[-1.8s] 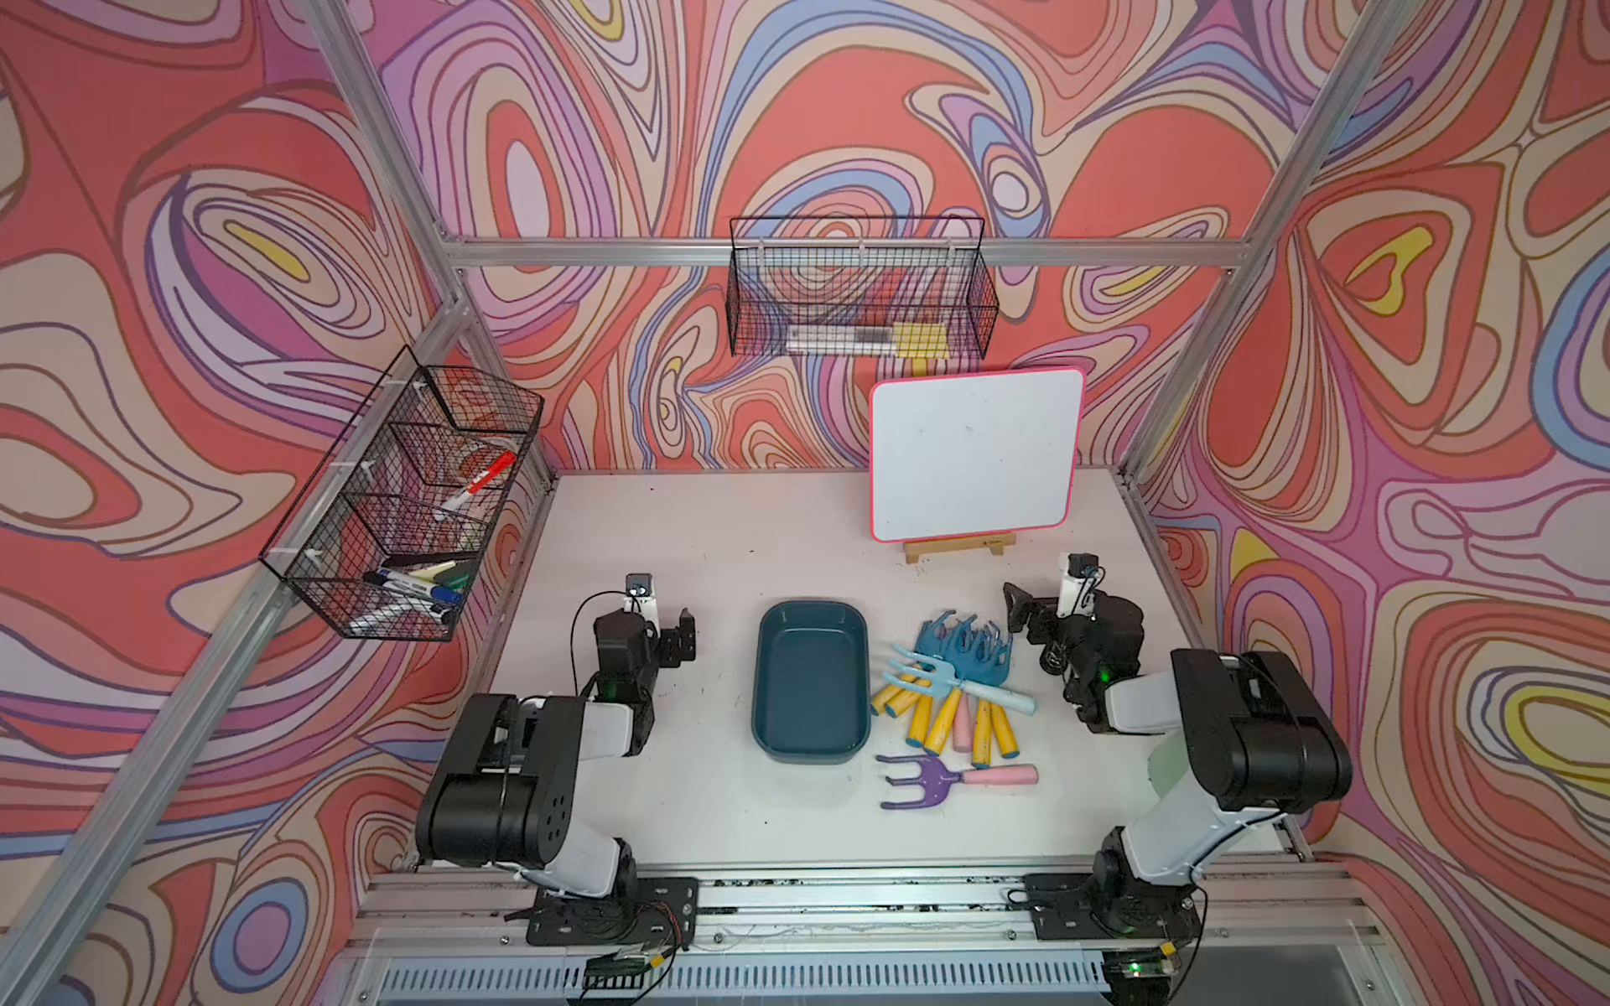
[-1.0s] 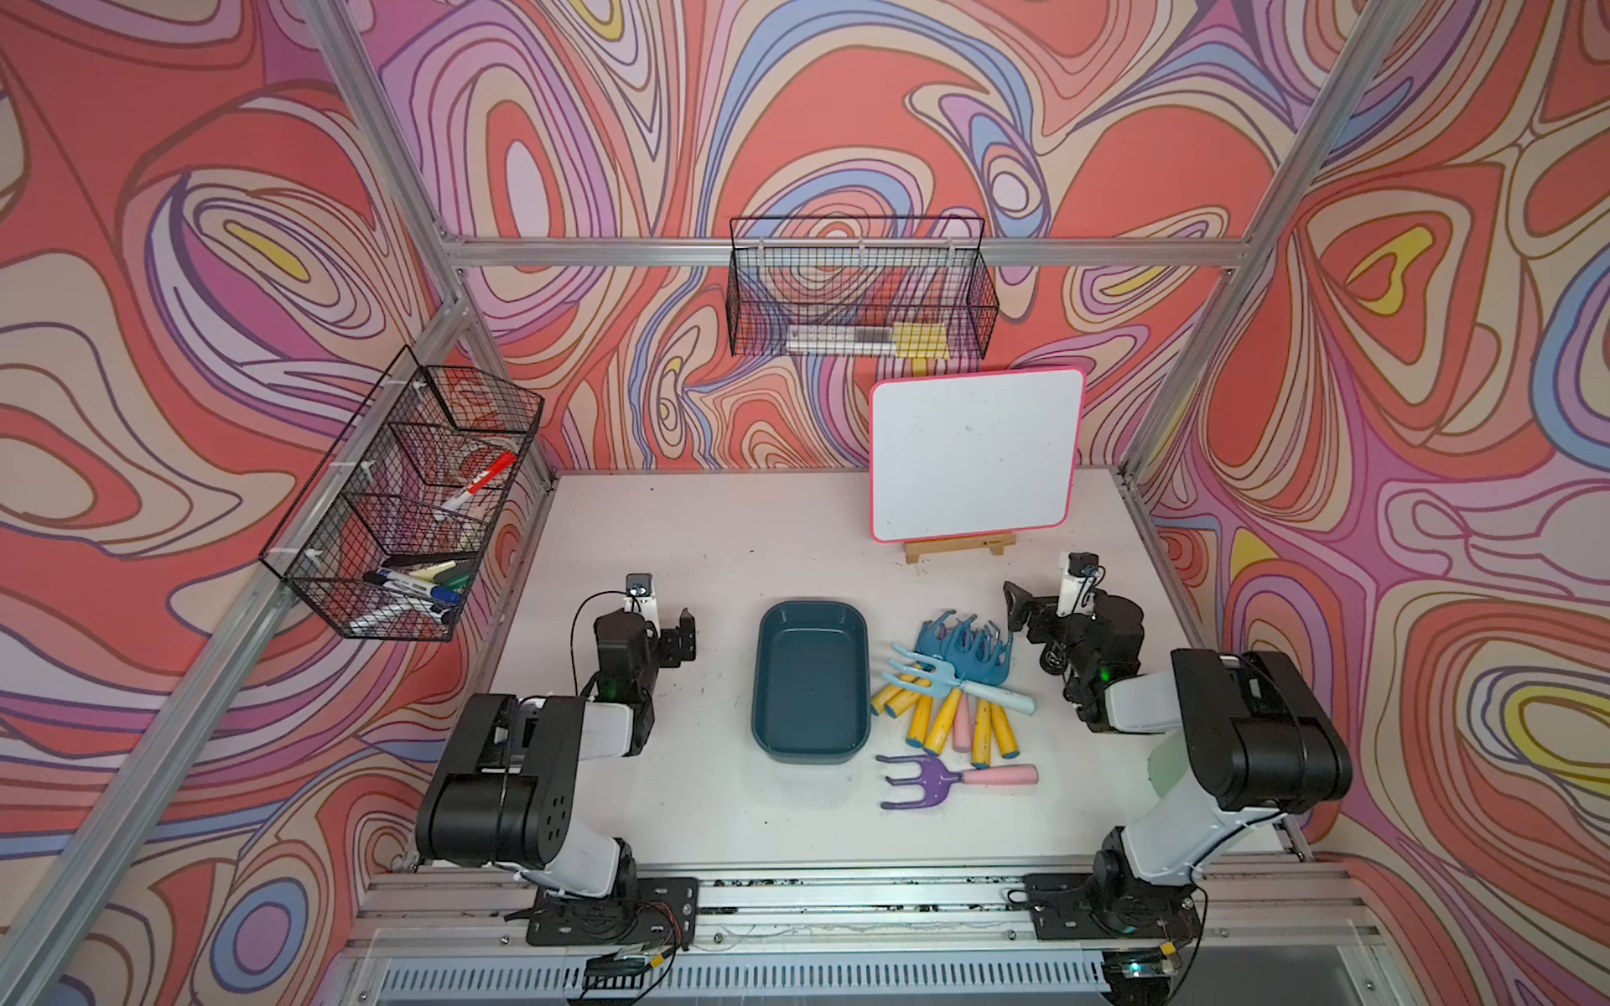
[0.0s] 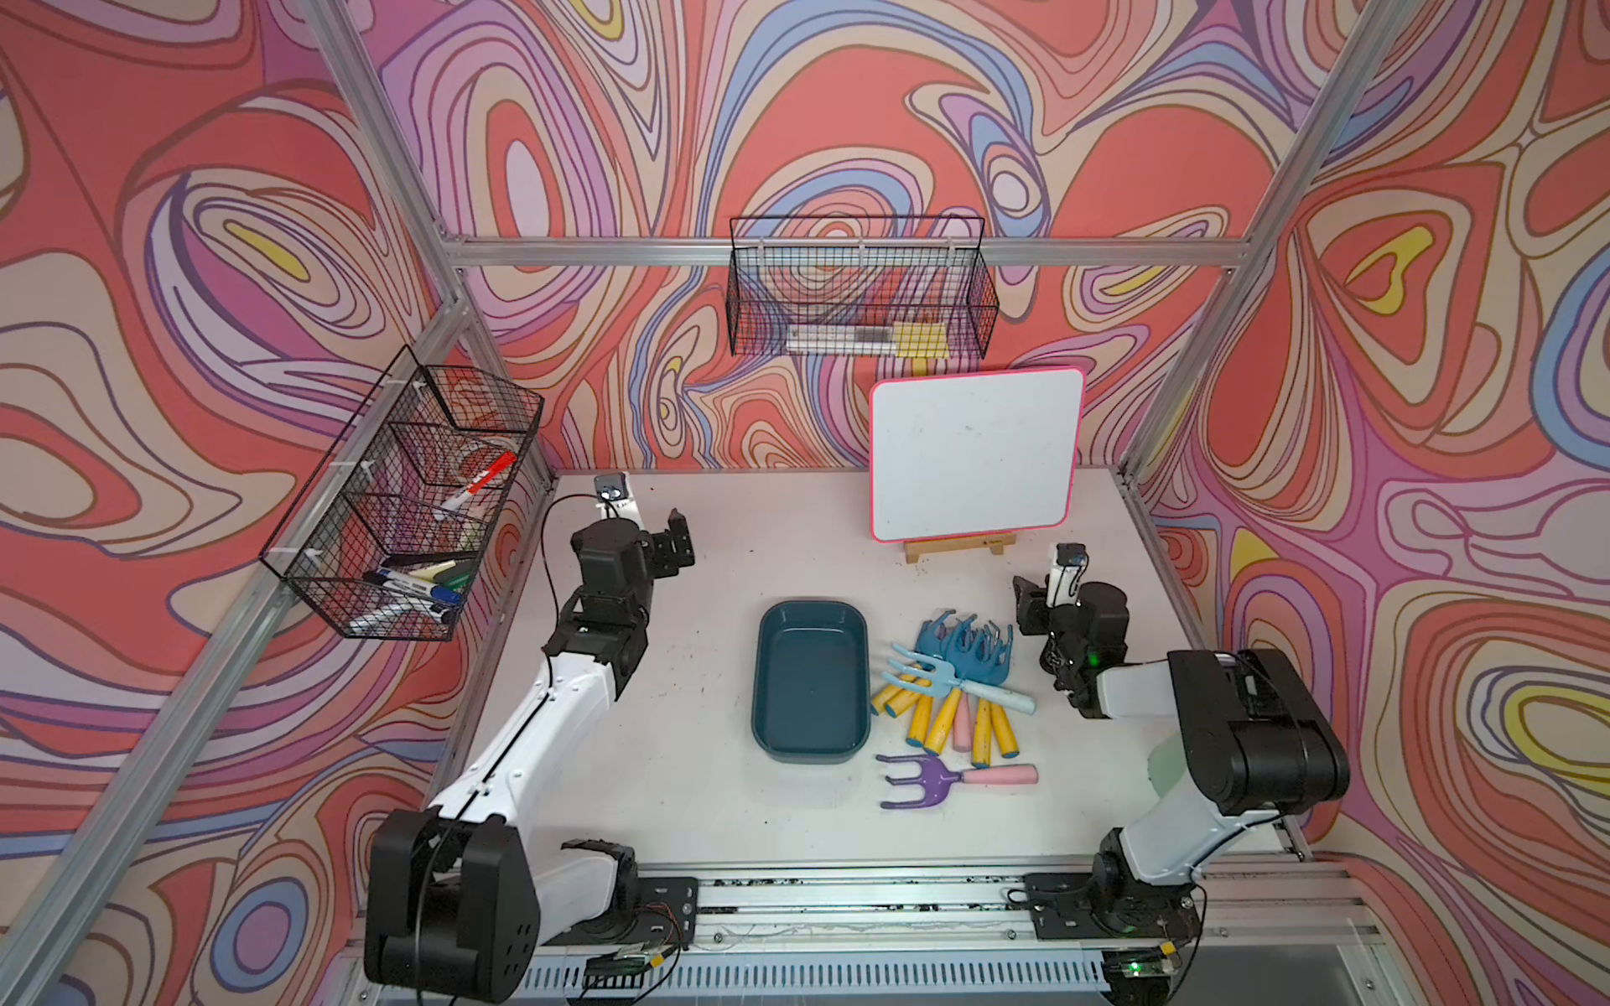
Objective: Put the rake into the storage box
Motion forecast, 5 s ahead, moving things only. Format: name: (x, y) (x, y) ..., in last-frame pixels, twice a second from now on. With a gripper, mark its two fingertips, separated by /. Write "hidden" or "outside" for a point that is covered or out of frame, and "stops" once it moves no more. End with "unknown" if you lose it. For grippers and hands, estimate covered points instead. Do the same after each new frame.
light blue hand fork: (951, 682) (951, 682) (951, 682) (951, 682) (949, 680) (944, 682) (938, 696) (937, 699) (937, 692) (921, 645) (902, 604)
robot's left gripper: (611, 525)/(678, 515) (729, 580)/(793, 582) (788, 597)/(850, 601) (786, 601)/(848, 603) (788, 605)/(851, 608) (794, 610)/(856, 615) (800, 610)/(862, 615) (803, 606)/(865, 611) (805, 607)/(867, 612) (836, 607)/(896, 616) (855, 613)/(912, 625)
robot's right gripper: (1014, 580)/(1044, 579) (914, 557)/(937, 554) (939, 656)/(975, 649) (947, 697)/(983, 689) (937, 690)/(972, 683) (940, 676)/(975, 671) (945, 693)/(976, 691) (939, 717)/(968, 713) (946, 730)/(960, 728) (914, 654)/(927, 652) (909, 654)/(923, 652)

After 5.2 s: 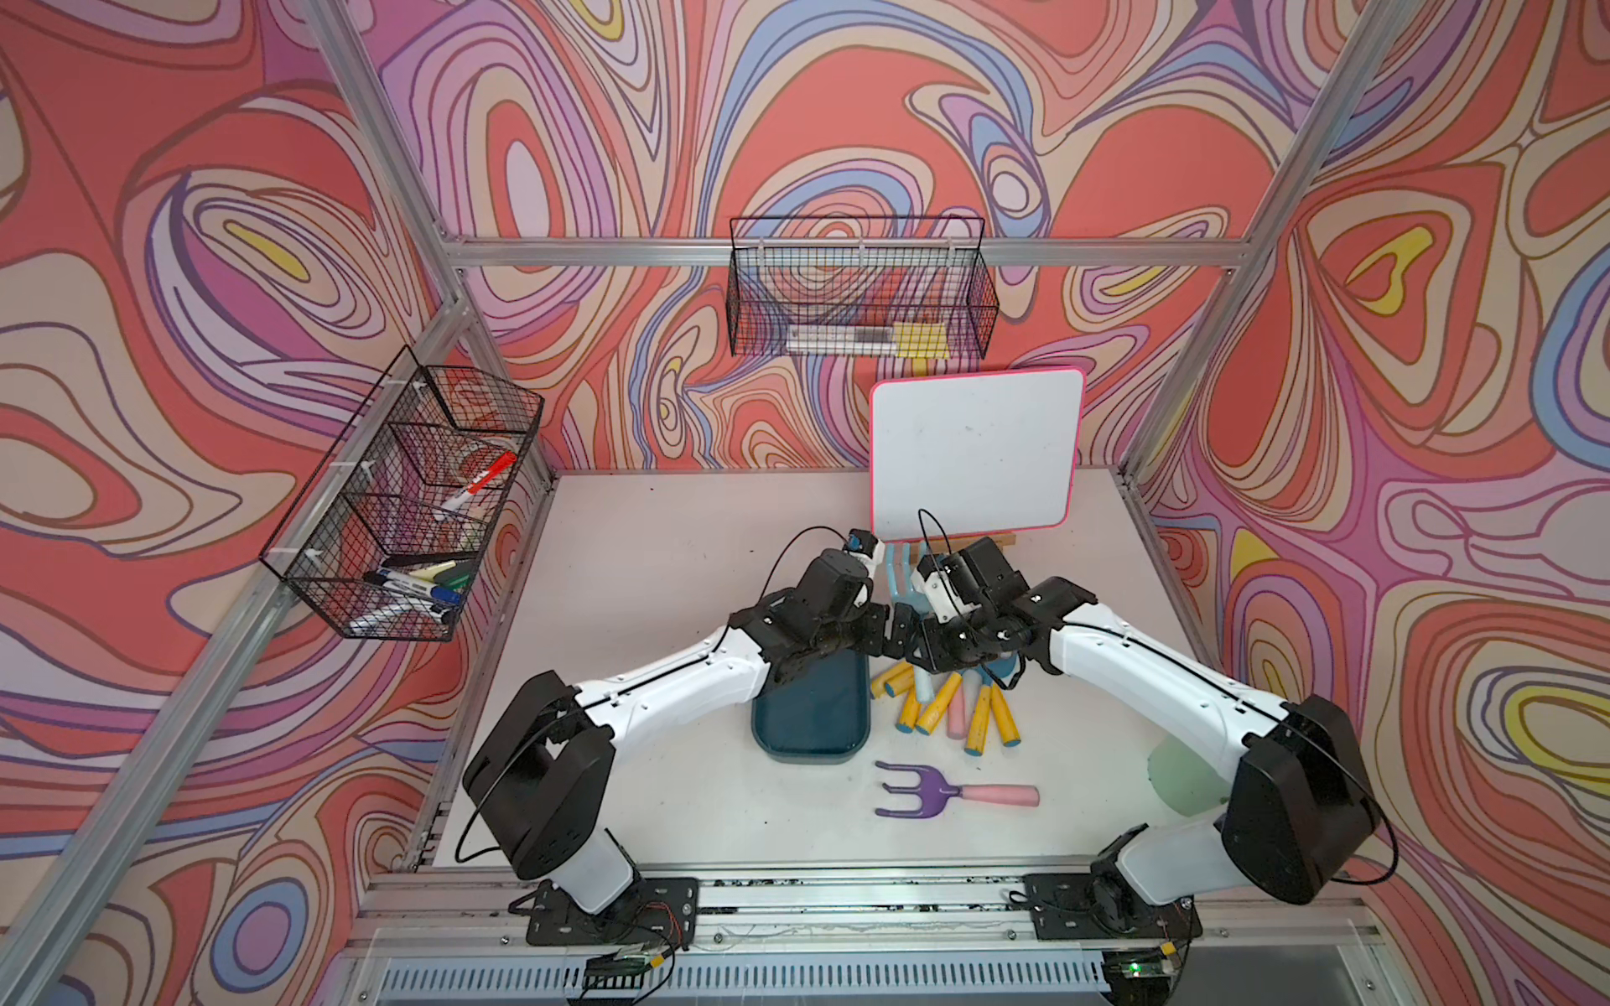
light blue hand fork: (901, 604) (897, 604) (894, 604) (888, 607) (877, 615) (841, 653) (835, 674) (830, 681) (816, 696) stops
robot's left gripper: (862, 607)/(919, 621) (870, 601)/(924, 609) (877, 606)/(924, 601) (892, 599)/(908, 597) (894, 594)/(898, 594) (842, 634)/(847, 634) (844, 663)/(855, 662) (823, 650)/(839, 648) (810, 634)/(826, 632) stops
robot's right gripper: (908, 656)/(922, 654) (905, 659)/(917, 656) (898, 655)/(910, 652) (892, 656)/(904, 654) (880, 654)/(892, 650) (888, 650)/(913, 644) (899, 654)/(924, 648) (917, 652)/(946, 648) (949, 669)/(976, 669) (944, 685)/(968, 686) (948, 674)/(956, 675)

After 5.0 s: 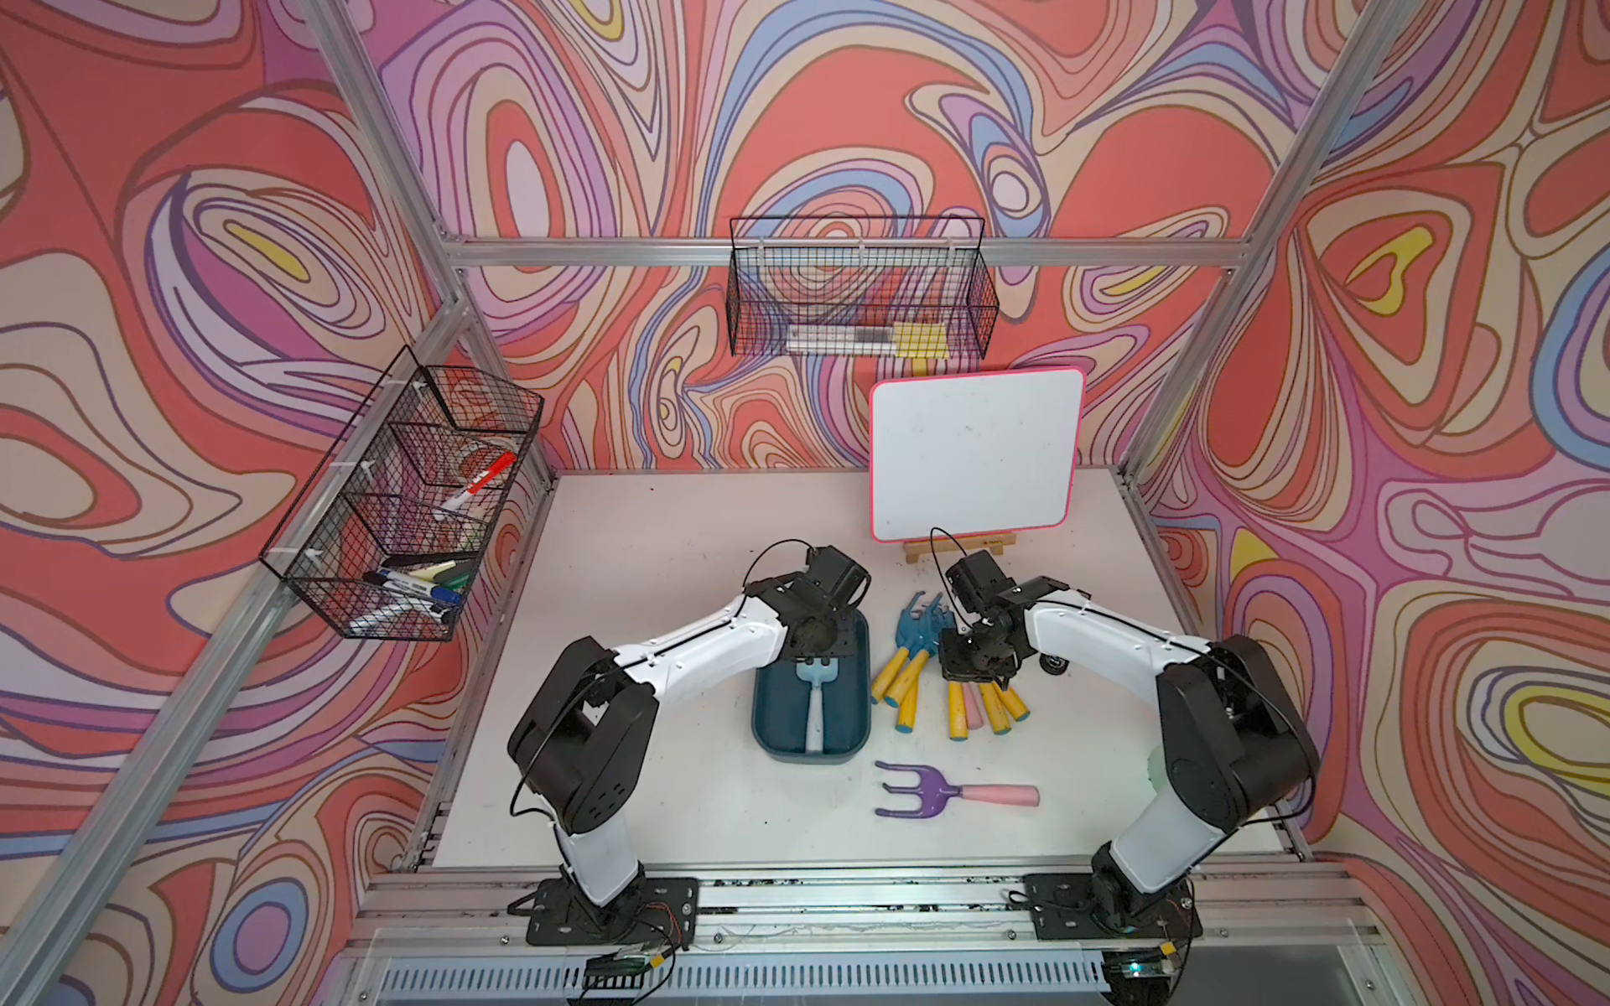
blue rake with yellow handle: (953, 677) (938, 633) (923, 614) (907, 609) (884, 623) (855, 644) (834, 675) (842, 684) stops
robot's left gripper: (824, 638)/(841, 638) (888, 635)/(910, 637) (919, 643)/(939, 646) (920, 642)/(931, 643) (881, 666)/(893, 667) (849, 686)/(862, 687) (830, 714)/(843, 715) (842, 718)/(855, 718) (837, 651)/(860, 651) (837, 645)/(857, 645) (842, 660)/(857, 661)
robot's right gripper: (948, 674)/(957, 674) (930, 635)/(939, 636) (919, 613)/(927, 615) (912, 606)/(921, 608) (910, 607)/(935, 611) (915, 610)/(940, 615) (916, 613)/(941, 618) (918, 614)/(943, 618) (932, 621)/(960, 626) (962, 655)/(991, 661) (965, 673)/(989, 677)

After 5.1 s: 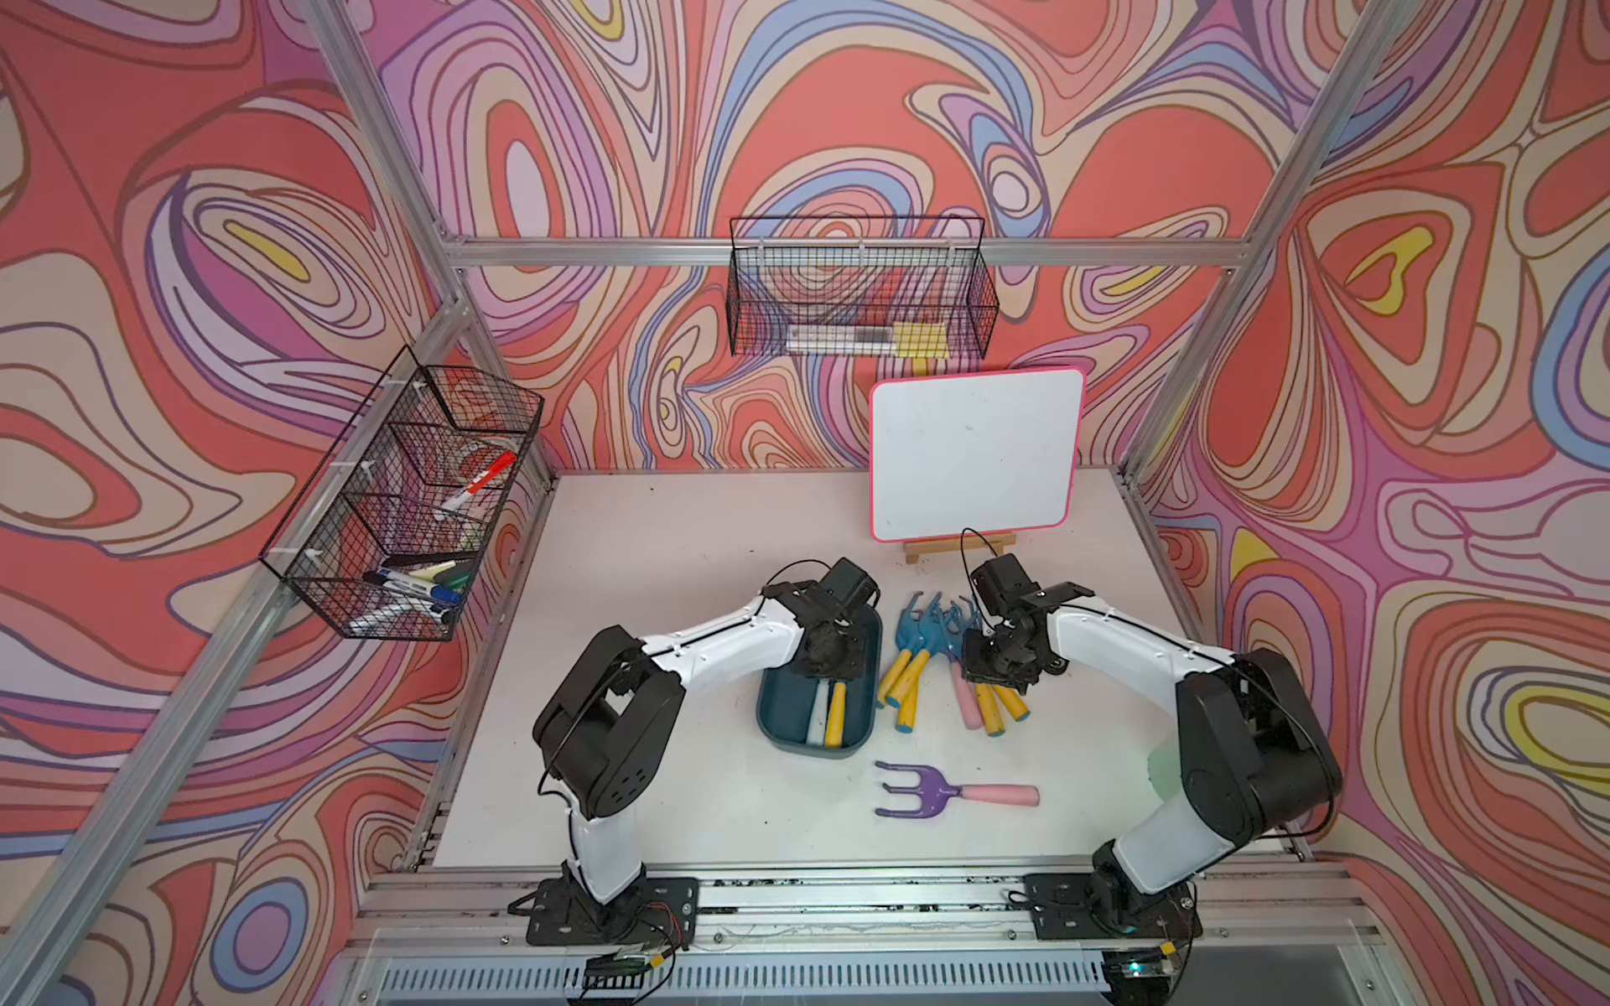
blue rake with yellow handle: (979, 674) (972, 650) (964, 631) (954, 630) (945, 629) (907, 636) (851, 649) (841, 670) (843, 694) stops
robot's left gripper: (838, 667)/(851, 668) (834, 661)/(852, 663) (893, 628)/(918, 630) (927, 619)/(947, 618) (944, 599)/(947, 599) (911, 618)/(915, 618) (849, 612)/(853, 612) (843, 656)/(848, 655) (842, 670)/(855, 669) (802, 641)/(814, 640) (803, 638)/(817, 637)
robot's right gripper: (966, 675)/(989, 679) (969, 681)/(981, 683) (953, 637)/(964, 640) (935, 638)/(945, 640) (931, 638)/(941, 639) (927, 637)/(949, 640) (927, 636)/(950, 639) (927, 637)/(949, 641) (928, 637)/(951, 641) (942, 639)/(973, 645) (974, 655)/(1013, 661)

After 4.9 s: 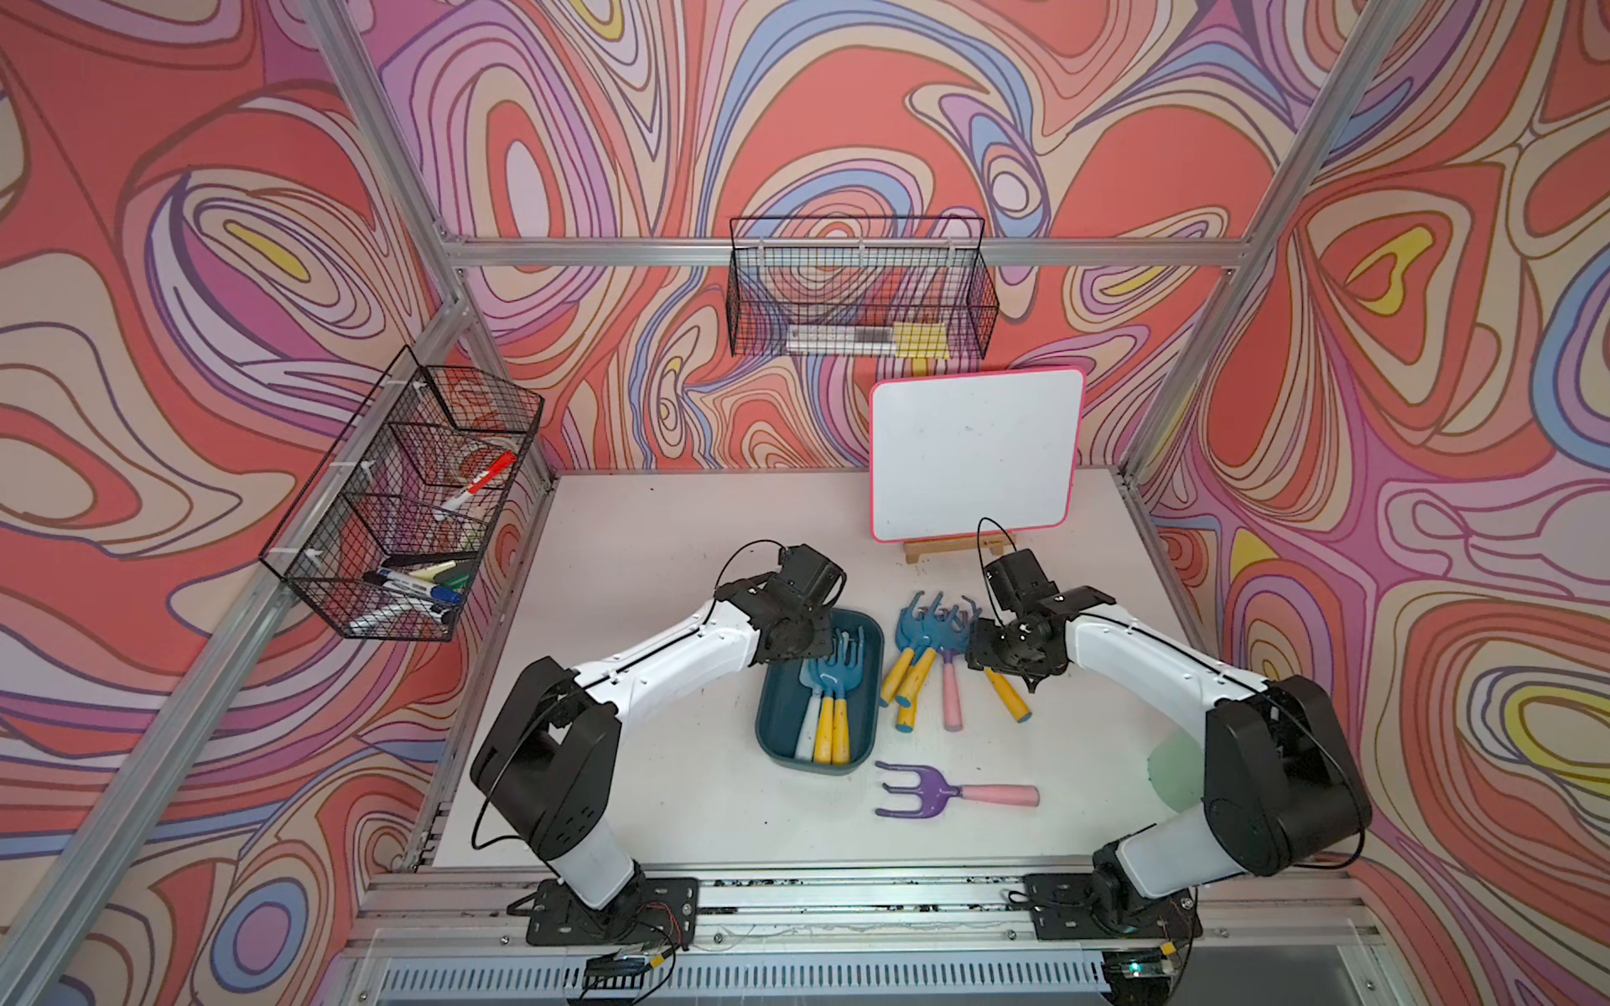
blue rake with yellow handle: (928, 651) (928, 651) (926, 651) (924, 649) (922, 636) (916, 612) (905, 593) (891, 598) (848, 642) (840, 670) (838, 685)
blue rake with yellow handle: (986, 666) (986, 666) (986, 666) (974, 613) (971, 599) stops
robot's left gripper: (801, 638)/(815, 637) (806, 639)/(821, 638) (809, 641)/(825, 639) (813, 645)/(829, 643) (854, 653)/(877, 654) (903, 643)/(925, 645) (907, 641)/(927, 642) (890, 656)/(904, 657) (839, 708)/(853, 708) (831, 734)/(844, 734) (829, 744)/(846, 743)
robot's right gripper: (970, 656)/(1008, 662) (950, 651)/(980, 657) (914, 664)/(939, 668) (914, 665)/(929, 668) (923, 649)/(935, 650) (907, 619)/(918, 622) (897, 608)/(906, 610) (890, 608)/(914, 613) (904, 613)/(929, 618) stops

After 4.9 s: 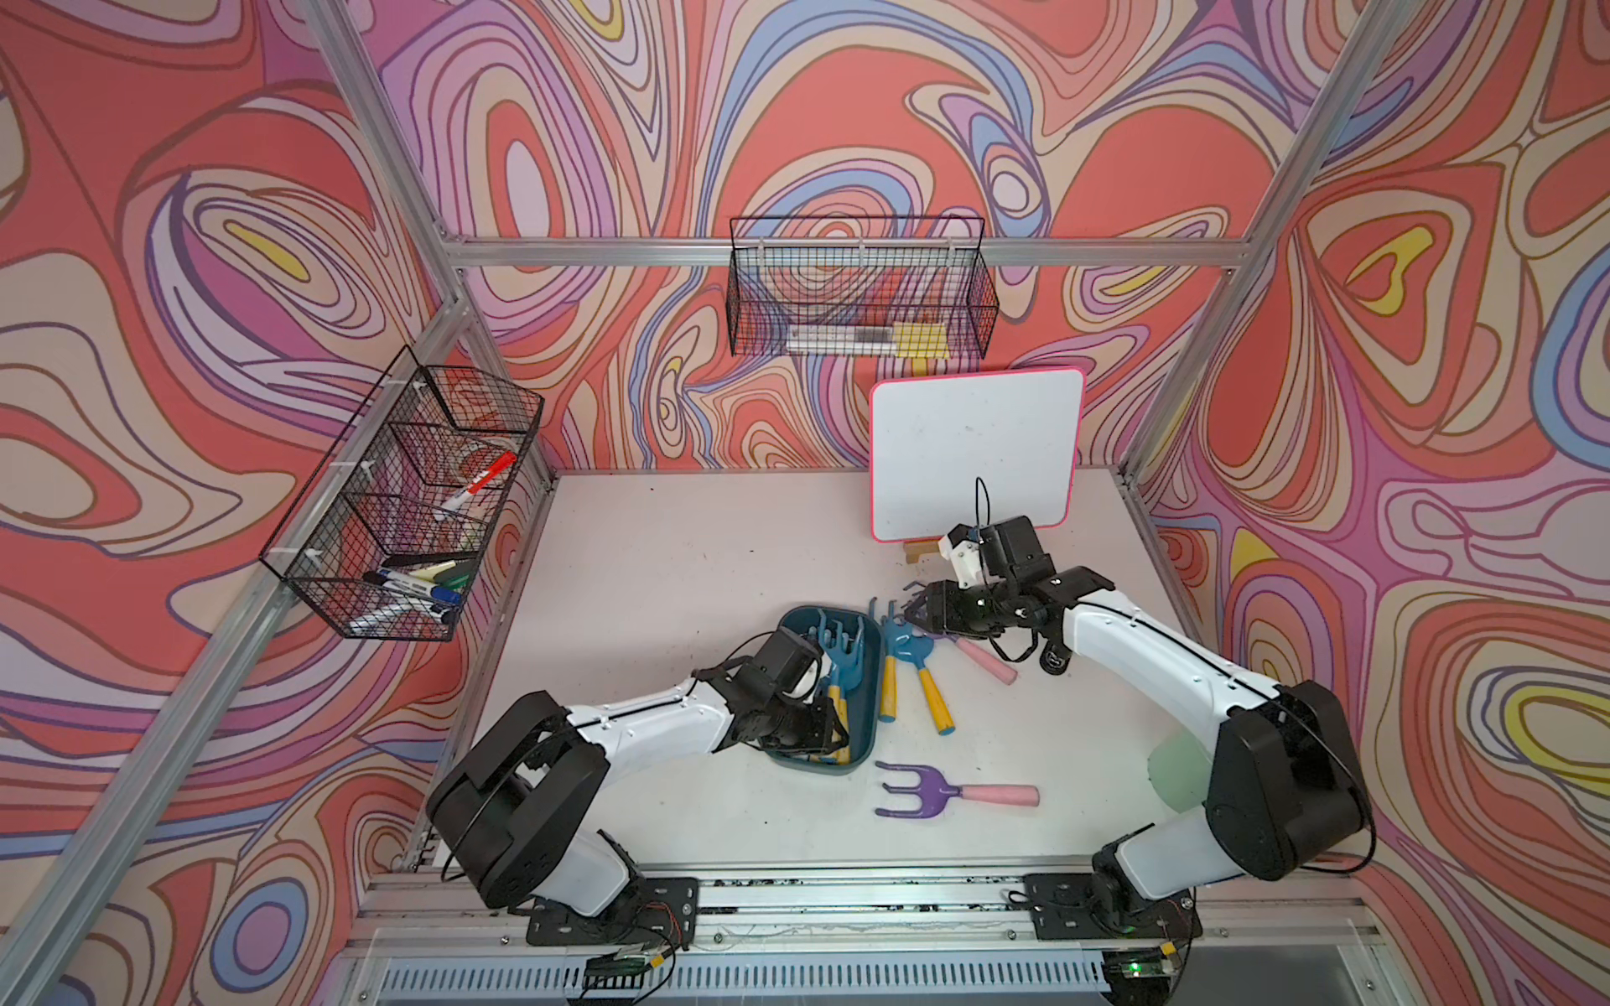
blue rake with yellow handle: (888, 656) (888, 656) (888, 656) (888, 656) (888, 656) (888, 657) (888, 647) (888, 611) (886, 599) (878, 584) (878, 604)
robot's left gripper: (832, 743)/(846, 742) (796, 695)/(822, 694) (809, 648)/(837, 648) (813, 655)/(841, 655) (815, 659)/(843, 658) (807, 666)/(834, 666) (804, 664)/(832, 664) (828, 655)/(860, 655) (869, 633)/(897, 632) (860, 624)/(887, 621) (839, 597)/(864, 591)
robot's right gripper: (907, 615)/(933, 620) (910, 616)/(939, 621) (925, 652)/(959, 657) (940, 667)/(974, 670) (905, 695)/(937, 691) (882, 691)/(911, 687) (887, 695)/(901, 691) (890, 651)/(904, 649) (883, 641)/(896, 640) (878, 629)/(890, 627) (878, 652)/(889, 650)

